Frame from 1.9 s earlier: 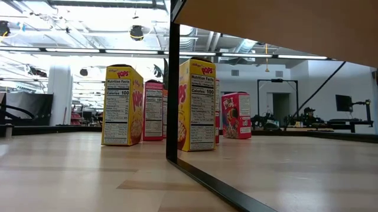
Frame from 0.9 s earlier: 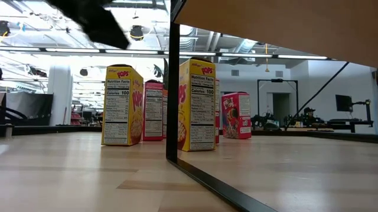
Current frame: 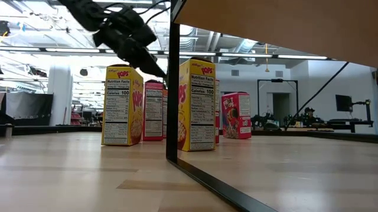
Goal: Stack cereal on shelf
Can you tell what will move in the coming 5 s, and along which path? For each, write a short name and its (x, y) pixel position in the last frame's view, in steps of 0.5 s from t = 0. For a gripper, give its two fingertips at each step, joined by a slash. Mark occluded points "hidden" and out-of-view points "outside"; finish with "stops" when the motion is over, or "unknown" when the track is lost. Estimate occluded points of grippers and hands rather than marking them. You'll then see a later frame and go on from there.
orange cereal box: (172, 114) (172, 114) (172, 114) (171, 113) (169, 105) (165, 60) (170, 8) (187, 6) (196, 11) (200, 13) (200, 13)
robot's left gripper: (166, 76)/(163, 73) (163, 87)/(153, 86) (164, 93)/(152, 94) (162, 101)/(151, 102) (158, 100)/(154, 100) (155, 54)/(153, 53) outside outside outside stops

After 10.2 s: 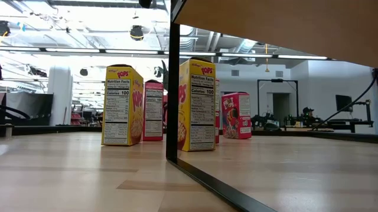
robot's right gripper: outside outside outside/(354, 3) outside outside outside/(345, 4) outside outside outside (334, 13)/(332, 15) (347, 7)/(346, 8)

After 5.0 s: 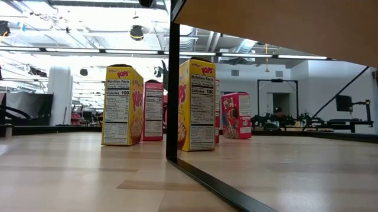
robot's right gripper: (347, 7)/(346, 8) (357, 3)/(356, 4) (335, 10)/(334, 11) (333, 23)/(330, 24) (341, 22)/(338, 23) (360, 10)/(357, 12) (371, 4)/(368, 6) (364, 5)/(362, 6) (327, 1)/(326, 3) (326, 4)/(324, 6) outside

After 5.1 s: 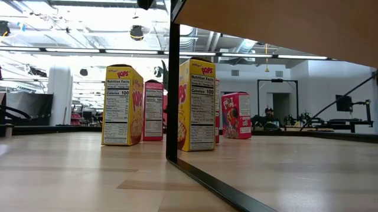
robot's right gripper: outside outside outside outside (326, 6)/(323, 8) (335, 11)/(333, 14) (351, 10)/(350, 11) (358, 6)/(357, 7) (365, 0)/(363, 3) outside (346, 22)/(345, 23)

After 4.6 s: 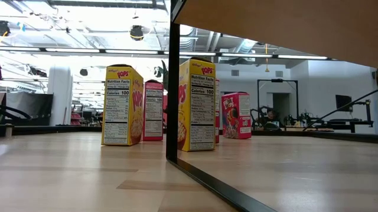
robot's right gripper: outside (343, 29)/(342, 31) (331, 23)/(330, 25) (353, 41)/(351, 43) (368, 32)/(364, 34) (340, 24)/(338, 25) (352, 28)/(350, 29) (364, 13)/(363, 14) (370, 8)/(369, 9) outside outside

